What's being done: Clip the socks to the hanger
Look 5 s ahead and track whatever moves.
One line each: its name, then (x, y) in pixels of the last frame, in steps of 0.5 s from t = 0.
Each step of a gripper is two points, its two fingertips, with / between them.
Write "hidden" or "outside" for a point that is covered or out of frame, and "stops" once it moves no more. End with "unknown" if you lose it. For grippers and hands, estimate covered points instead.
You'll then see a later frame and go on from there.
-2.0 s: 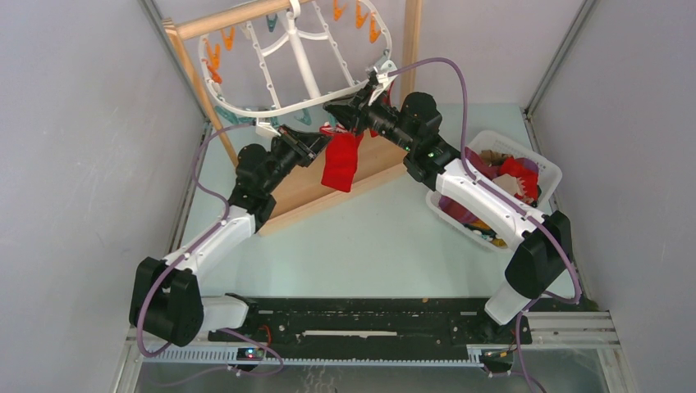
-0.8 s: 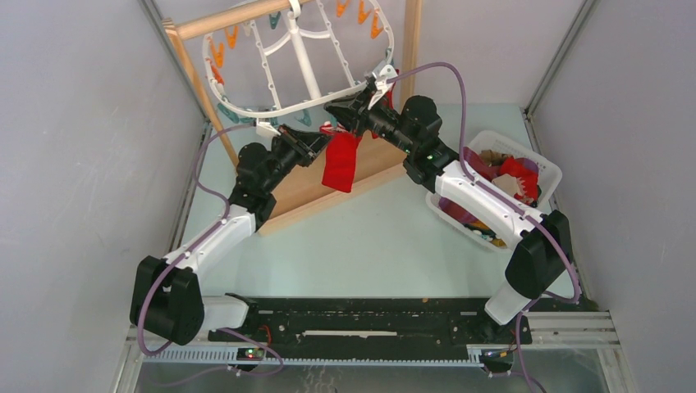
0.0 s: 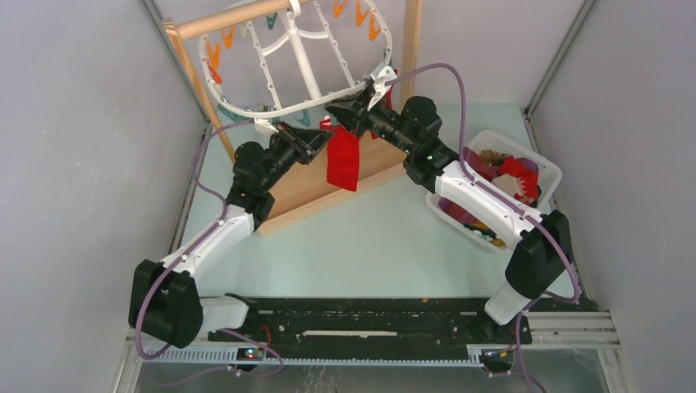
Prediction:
robot's left gripper: (334, 130)/(334, 130) (334, 130)/(334, 130) (328, 136)/(333, 129) (307, 165)/(321, 160) (285, 178)/(303, 184) (284, 174)/(299, 175) (276, 182)/(291, 179) (269, 178)/(289, 179) (277, 184)/(298, 188) (280, 185)/(299, 194) (282, 175)/(300, 178)
robot's right gripper: (327, 105)/(329, 103) (321, 118)/(330, 106) (342, 132)/(352, 109) (391, 157)/(397, 132) (446, 189)/(461, 165) (460, 214)/(482, 191) (461, 217)/(484, 196) (463, 219)/(487, 199) (463, 222)/(487, 202) (471, 215)/(496, 200) (484, 192)/(508, 186)

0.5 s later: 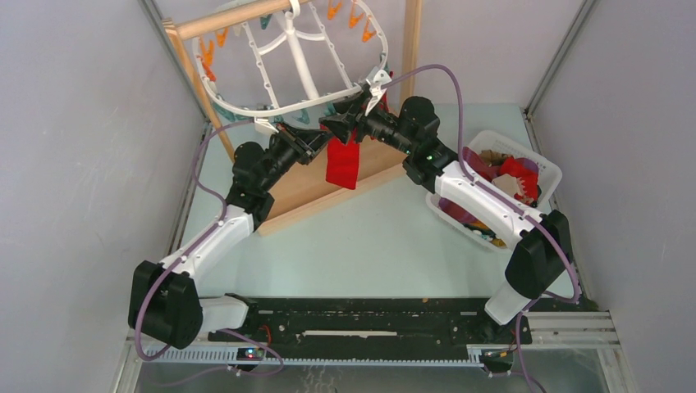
robot's left gripper: (334, 130)/(334, 130) (328, 136)/(333, 129) (307, 165)/(321, 160) (285, 178)/(303, 184) (284, 174)/(299, 175) (276, 182)/(291, 179) (269, 178)/(289, 179) (277, 184)/(298, 188) (280, 185)/(299, 194) (282, 175)/(300, 178) (282, 178)/(298, 175)
robot's right gripper: (321, 118)/(330, 106) (342, 132)/(352, 109) (391, 157)/(397, 132) (446, 189)/(461, 165) (460, 214)/(482, 191) (461, 217)/(484, 196) (463, 219)/(487, 199) (463, 222)/(487, 202) (471, 215)/(496, 200) (484, 192)/(508, 186) (471, 186)/(488, 183)

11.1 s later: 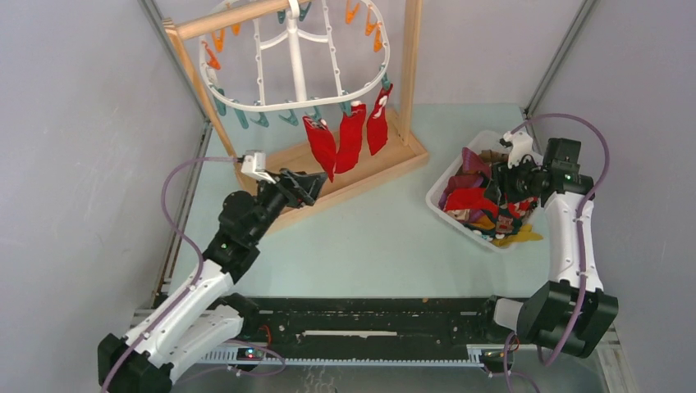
robot's left gripper: (306, 172)/(325, 173) (299, 157)/(325, 150) (311, 141)/(337, 131) (310, 151)/(336, 145) (315, 154)/(344, 145) (321, 154)/(352, 148) (310, 186)/(341, 188) (304, 186)/(335, 190) (308, 188)/(338, 192) (309, 188)/(338, 192) (304, 185)/(332, 190)
robot's right gripper: (484, 194)/(498, 188) (479, 184)/(493, 180) (473, 185)/(486, 181) (472, 184)/(484, 180) (471, 186)/(483, 183) (476, 186)/(489, 183) (507, 182)/(522, 183) (523, 179)/(536, 183) (499, 181)/(507, 181) (485, 179)/(493, 178) (525, 167)/(541, 169)

